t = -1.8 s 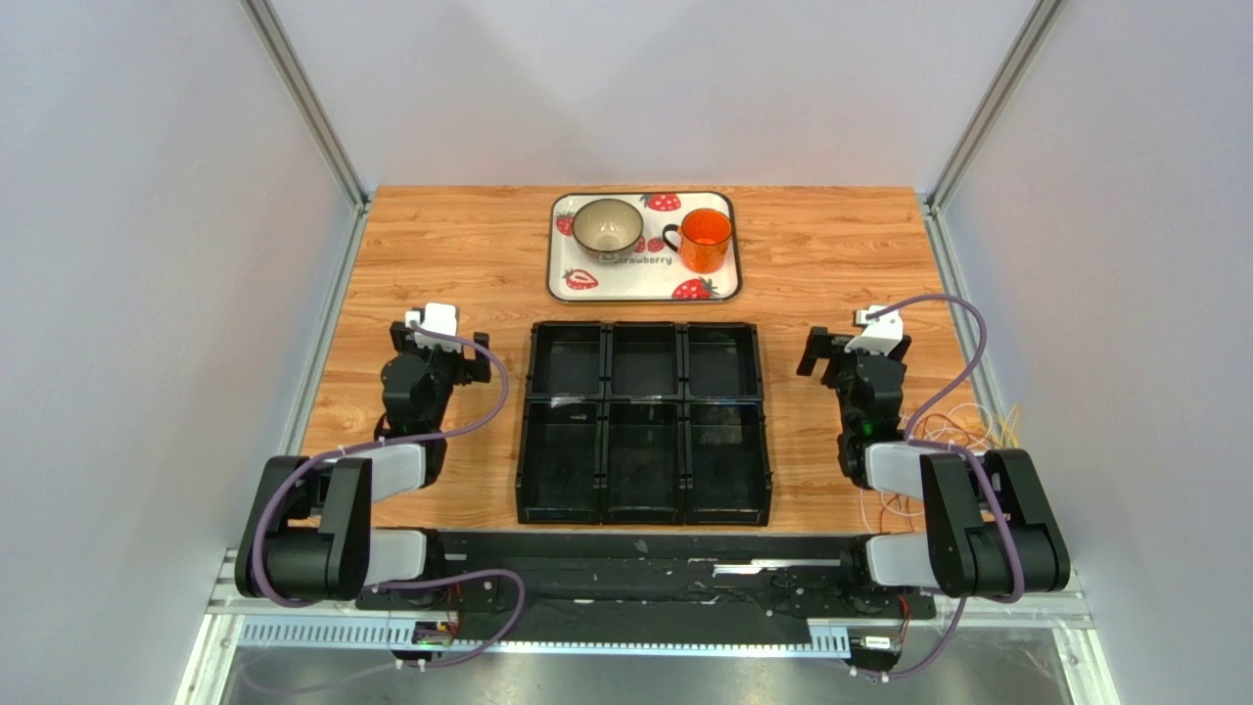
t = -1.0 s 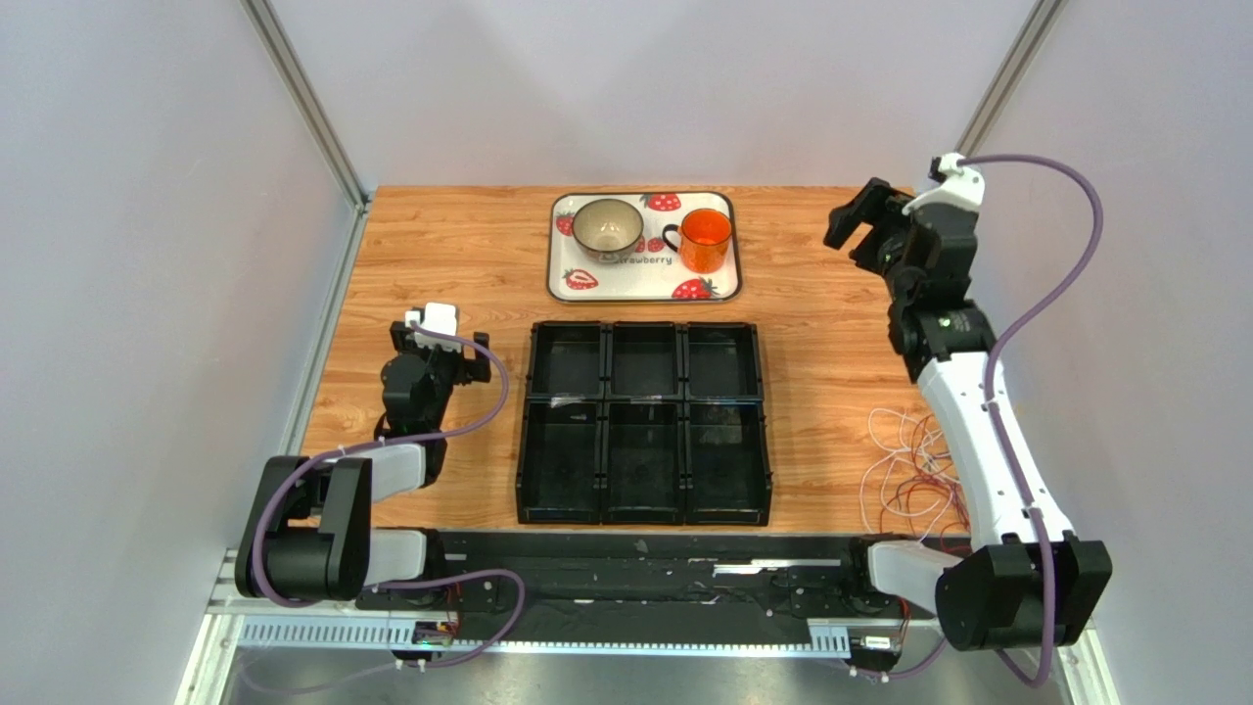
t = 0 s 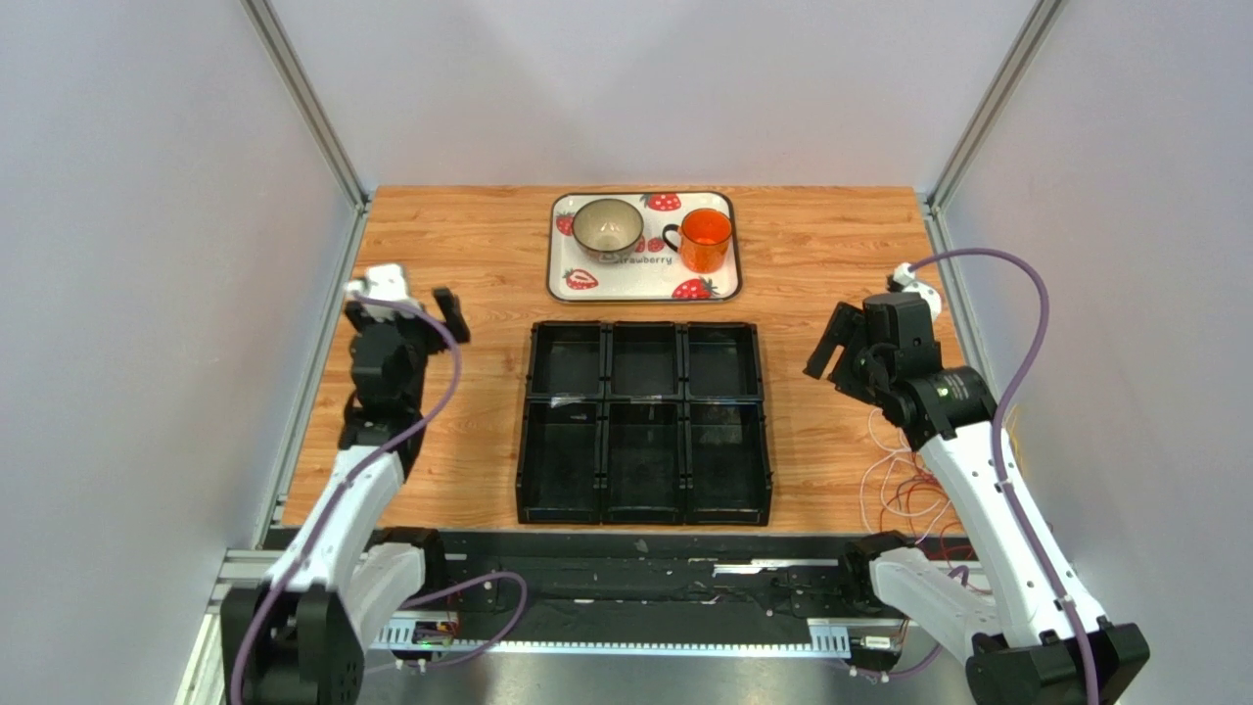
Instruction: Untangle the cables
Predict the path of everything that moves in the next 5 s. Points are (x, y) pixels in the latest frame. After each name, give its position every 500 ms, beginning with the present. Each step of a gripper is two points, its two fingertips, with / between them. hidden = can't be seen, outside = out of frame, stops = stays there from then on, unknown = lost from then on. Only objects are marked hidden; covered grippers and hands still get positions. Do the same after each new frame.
yellow cable: (991, 437) hidden hidden hidden (999, 437) hidden hidden hidden hidden hidden (928, 251)
white cable: (905, 484) (905, 484) (905, 484) (903, 484) (888, 476) (842, 434) (801, 392) stops
pale pink cable: (914, 445) (914, 445) (914, 445) (913, 443) (894, 427) (840, 373) (796, 324) stops
red cable: (934, 488) (934, 488) (934, 488) (933, 485) (918, 467) (885, 437) (860, 417) stops
dark blue cable: (944, 476) (944, 476) (944, 476) (944, 476) (930, 462) (897, 424) (871, 394) stops
robot's left gripper: (396, 306)/(451, 297) (430, 379)/(472, 353) (454, 369)/(504, 362) (460, 380)/(510, 376) stops
robot's right gripper: (813, 362)/(860, 382) (911, 391)/(954, 443) (931, 447)/(953, 503) (944, 463)/(958, 518) (945, 471)/(945, 471) (833, 360)/(833, 360) (847, 349)/(884, 378) (966, 387)/(992, 434) (938, 393)/(959, 431) (949, 379)/(963, 408) (945, 396)/(945, 396)

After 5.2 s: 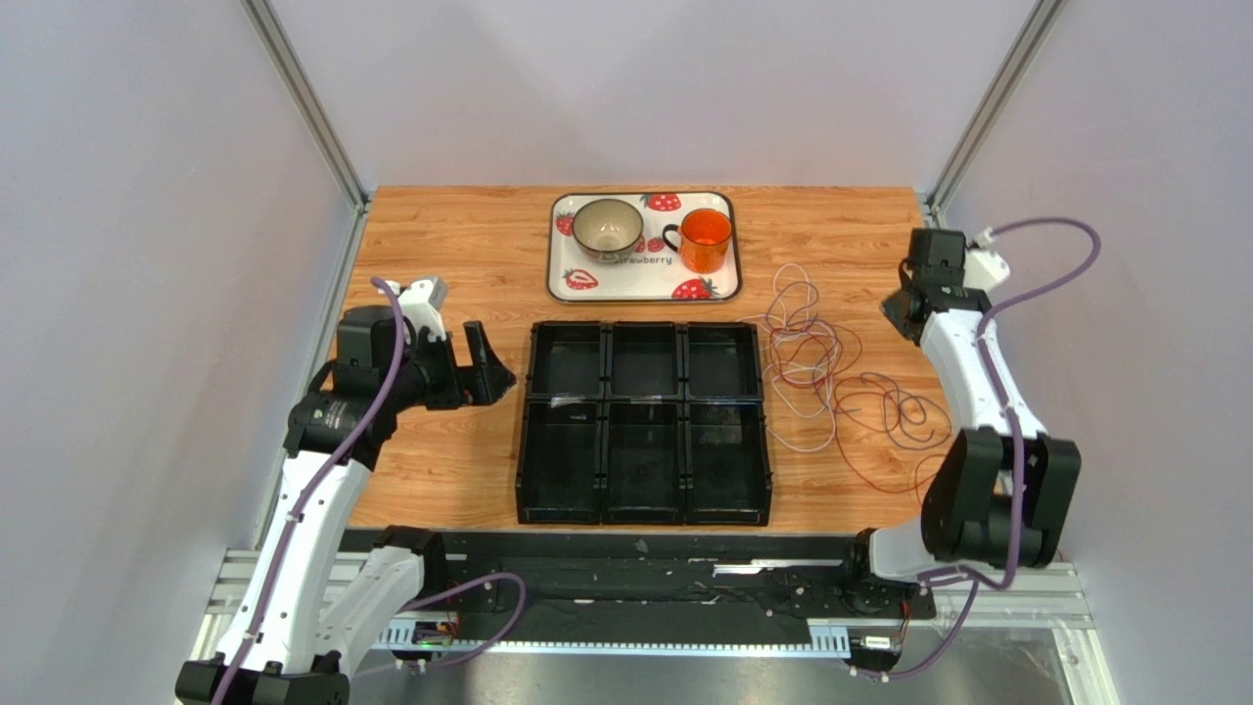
yellow cable: (928, 251) (753, 220) (654, 310) (639, 308) (664, 268) (674, 340) (655, 349) (641, 301) (620, 348) (649, 352) (646, 389)
robot's left gripper: (463, 382)/(512, 378) (465, 380)/(513, 378) (523, 380)/(561, 387) (571, 377)/(609, 386) (572, 365)/(612, 373) (543, 361)/(588, 367) (463, 369)/(519, 382) (456, 379)/(513, 392) (447, 394)/(504, 404) stops
robot's right gripper: (905, 320)/(905, 320) (789, 215)/(789, 215) (685, 259)/(685, 259) (672, 254)/(672, 254) (734, 202)/(734, 202) (733, 223)/(733, 223) (724, 203)/(724, 203) (697, 159)/(697, 159) (650, 220)/(650, 220) (699, 272)/(699, 272) (694, 328)/(694, 328)

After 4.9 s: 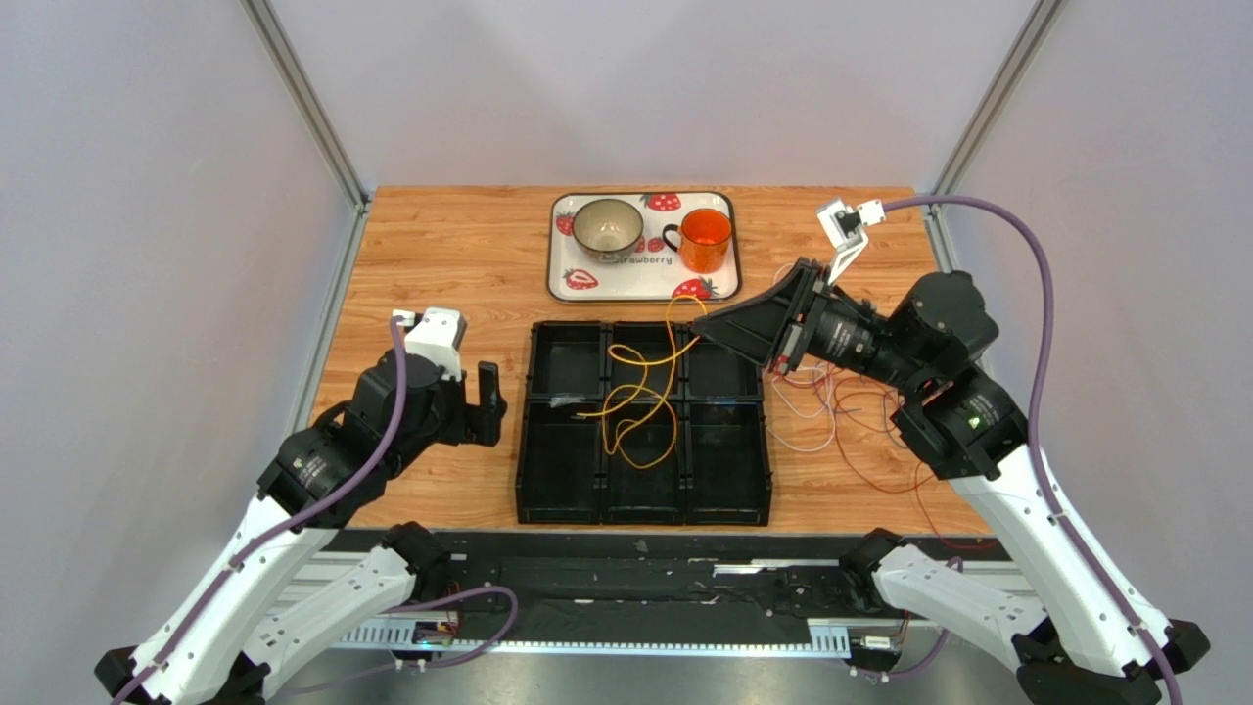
yellow cable: (644, 386) (656, 401) (675, 415) (666, 428) (654, 431) (644, 446) (649, 455) stops
robot's right gripper: (693, 321)/(693, 321) (713, 348)/(713, 348) (748, 369)/(748, 369) (725, 380)/(725, 380) (671, 379)/(671, 379) (633, 401)/(633, 401) (656, 420)/(656, 420) (646, 449)/(646, 449) (626, 442)/(626, 442) (621, 433)/(621, 433) (642, 427)/(642, 427)

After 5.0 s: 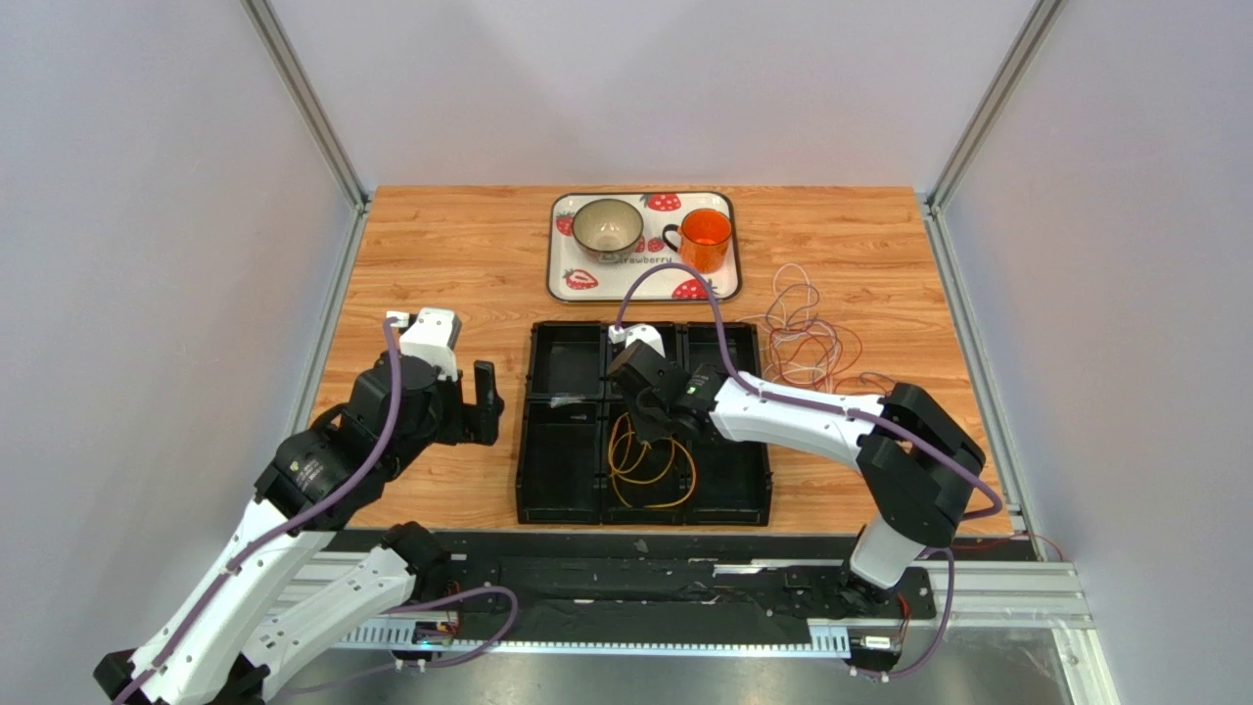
robot's right gripper: (642, 427)/(643, 427) (622, 410)/(640, 403) (655, 410)/(684, 401) (687, 447)/(710, 443) (694, 459)/(699, 458) (678, 451)/(678, 451) (635, 434)/(635, 434) (650, 425)/(650, 425) (656, 408)/(662, 406) (672, 395)/(688, 390) (757, 380)/(779, 380)

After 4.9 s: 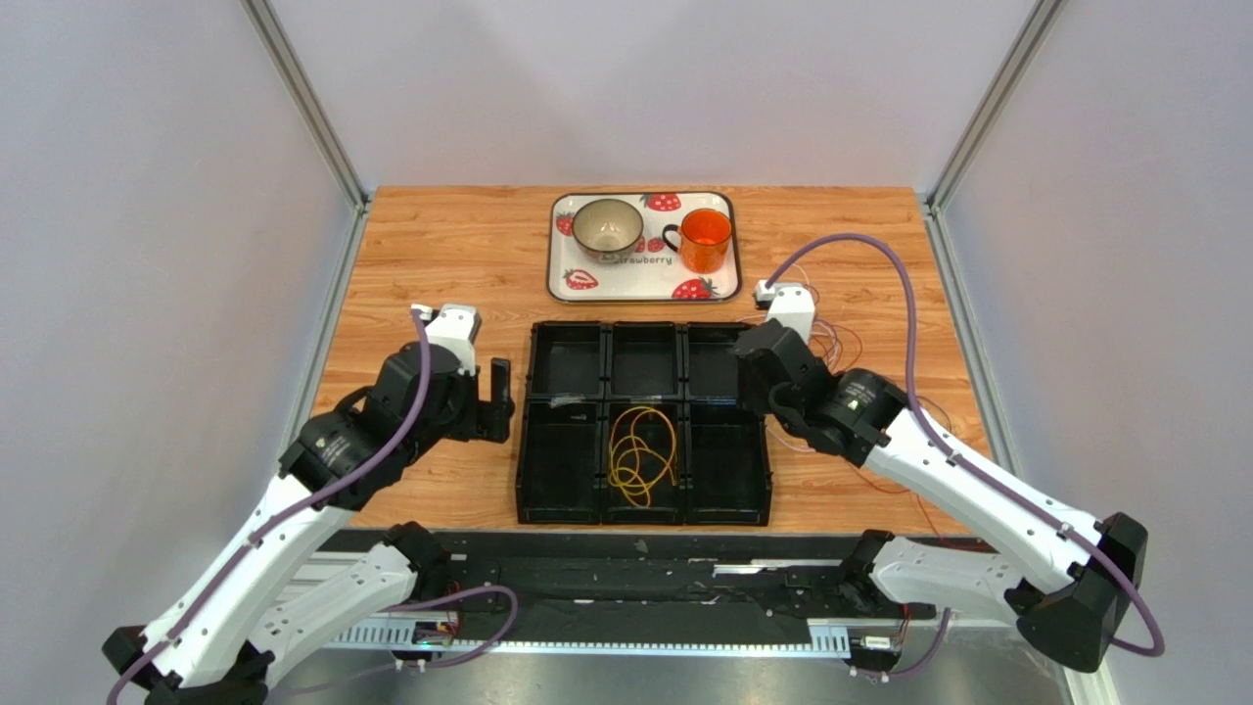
white cable: (801, 392) (801, 392) (801, 392) (801, 392) (801, 392) (801, 392) (801, 392) (801, 392) (801, 391) (801, 386) (776, 367)
robot's left gripper: (456, 397)/(512, 406) (528, 385)/(579, 398) (456, 403)/(509, 419) (502, 394)/(552, 411) (702, 379)/(742, 411) (771, 411)/(803, 447) (814, 432)/(840, 467) (818, 438)/(838, 464) (831, 451)/(831, 451) (819, 397)/(819, 397) (810, 331)/(810, 331)
robot's right gripper: (746, 380)/(768, 379) (801, 374)/(819, 380) (810, 353)/(825, 358) (813, 340)/(843, 352) (885, 344)/(911, 372) (919, 352)/(936, 391) (913, 354)/(928, 393) (909, 351)/(923, 389) (904, 348)/(917, 384) (896, 348)/(908, 382) (888, 342)/(899, 372)

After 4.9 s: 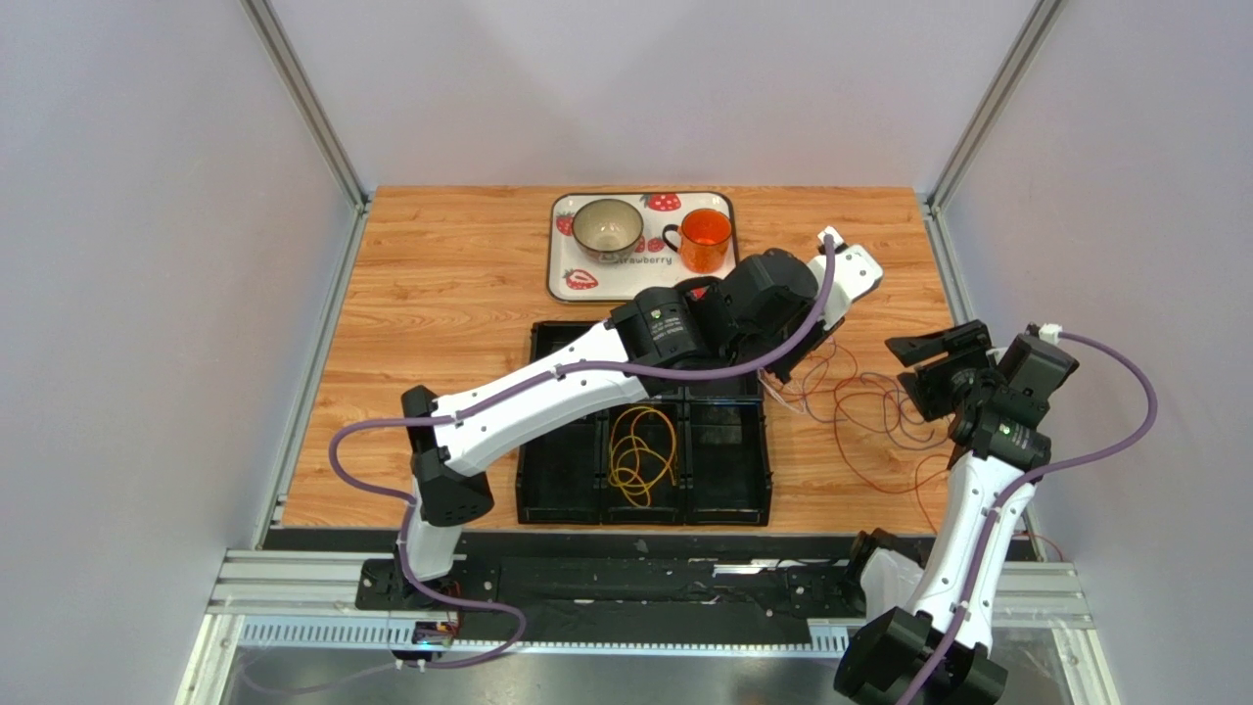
white cable: (789, 372) (667, 324) (573, 313) (543, 310) (535, 295) (583, 305) (572, 312) (568, 336) (568, 360) stops
robot's left gripper: (811, 339)/(811, 339) (739, 228)/(739, 228) (593, 214)/(593, 214) (526, 204)/(526, 204) (549, 194)/(549, 194) (565, 191)/(565, 191) (565, 204)/(565, 204) (569, 259)/(569, 259) (562, 315)/(562, 315) (564, 321)/(564, 321) (563, 339)/(563, 339)
robot's right gripper: (890, 341)/(901, 372) (883, 338)/(893, 367) (868, 333)/(878, 360) (852, 334)/(863, 359) stops

